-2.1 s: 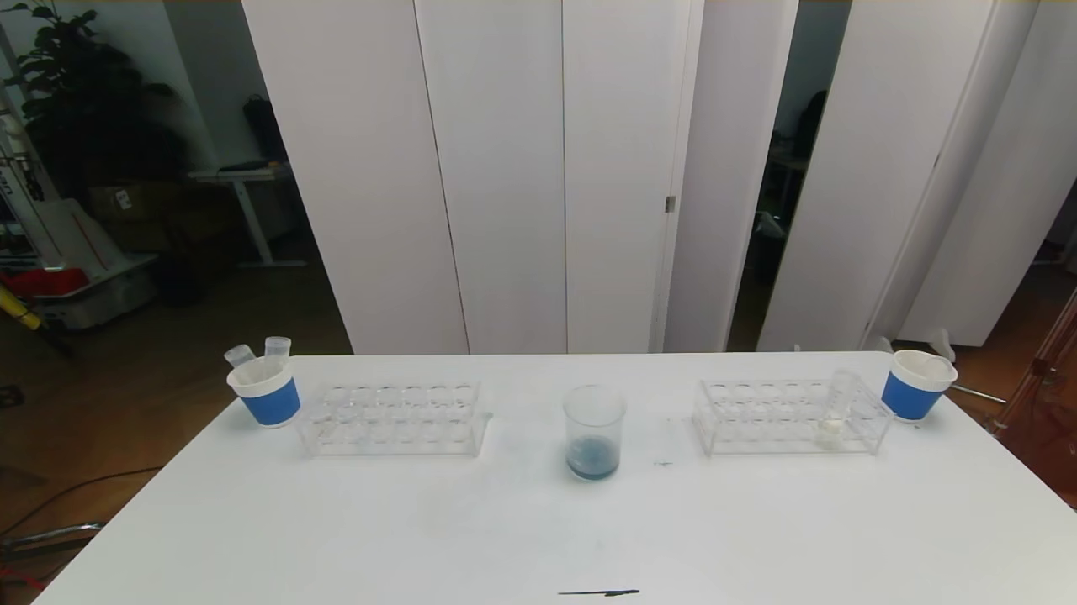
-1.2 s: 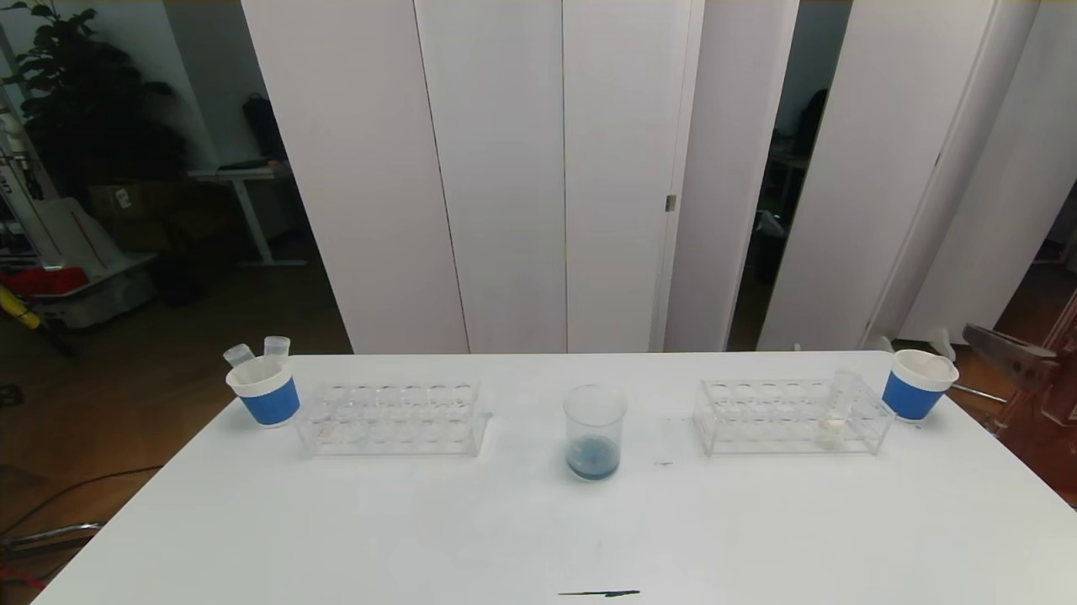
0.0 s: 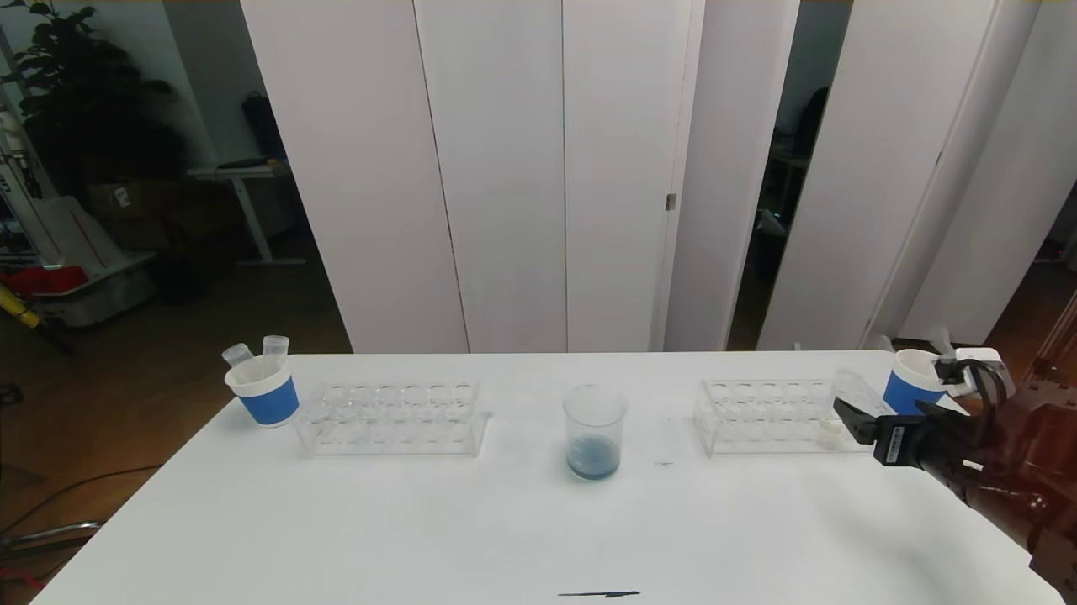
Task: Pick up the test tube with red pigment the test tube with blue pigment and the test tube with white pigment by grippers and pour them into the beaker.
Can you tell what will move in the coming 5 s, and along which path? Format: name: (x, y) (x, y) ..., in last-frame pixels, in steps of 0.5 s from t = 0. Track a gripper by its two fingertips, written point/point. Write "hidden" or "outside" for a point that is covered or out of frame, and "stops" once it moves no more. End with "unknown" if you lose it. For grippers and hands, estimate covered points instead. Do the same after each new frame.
clear test tube with white pigment: (838, 410) (838, 410) (838, 410) (838, 409) (840, 407) (840, 406) (842, 389) (832, 342) (761, 281) (684, 266) (636, 293)
black robot gripper: (835, 398)/(919, 400) (803, 383)/(879, 383) (784, 382)/(865, 382) (817, 375)/(856, 377) (816, 372)/(858, 375) (817, 371)/(859, 374) (820, 354)/(862, 357) (808, 310)/(847, 311) (734, 250)/(772, 250) (652, 239)/(691, 234) (598, 270)/(637, 257)

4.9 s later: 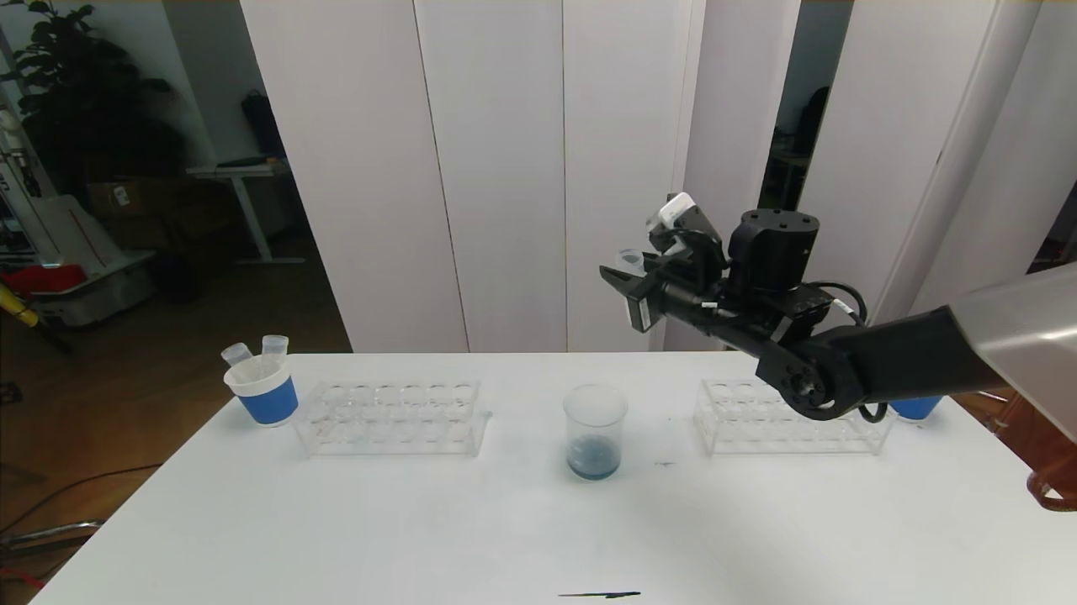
clear test tube with white pigment: (636, 291) (634, 304) (631, 313) (626, 314) (626, 305) (625, 302) (622, 302) (621, 298) (620, 287) (615, 276) (651, 230)
black robot gripper: (599, 267)/(640, 255) (594, 285)/(620, 265) (589, 302)/(602, 275) (584, 316)/(591, 286) (589, 315)/(594, 287) (590, 318)/(593, 290) (588, 318)/(591, 292) (589, 315)/(591, 290) (586, 304)/(588, 280) (580, 294)/(582, 271) (610, 229)/(620, 201)

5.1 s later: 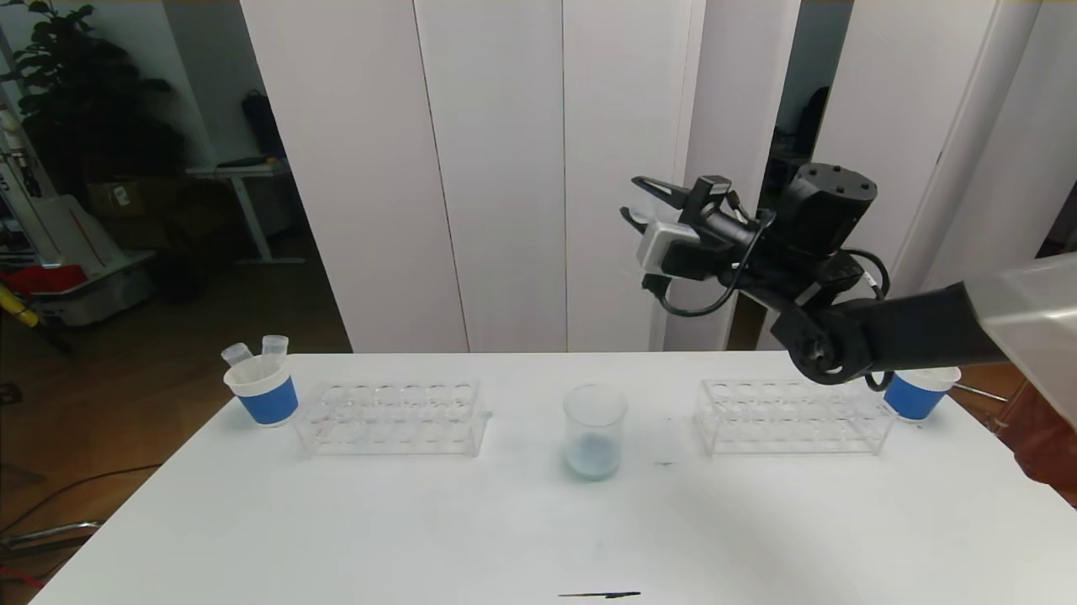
clear test tube with white pigment: (663, 215) (712, 232) (838, 251) (970, 270) (1057, 293) (1007, 319) (965, 338) (953, 352) (950, 362) (947, 372) (946, 375)
black robot gripper: (621, 208)/(633, 178) (678, 208)/(710, 186) (814, 220)/(842, 208) (956, 232)/(978, 230) (1051, 251)/(1075, 257) (999, 283)/(1039, 289) (957, 304)/(995, 310) (943, 308)/(989, 316) (934, 296)/(995, 308) (925, 283)/(1001, 300) (964, 224)/(1029, 243)

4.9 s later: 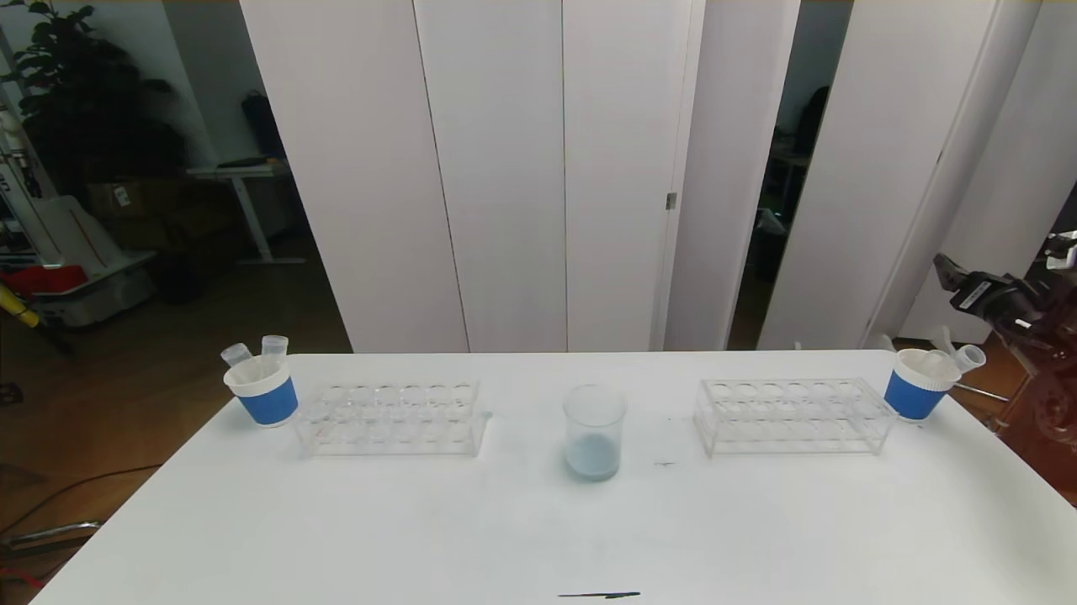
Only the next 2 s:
black robot gripper: (937, 255)/(1015, 274) (1038, 139)/(1067, 158) outside outside outside

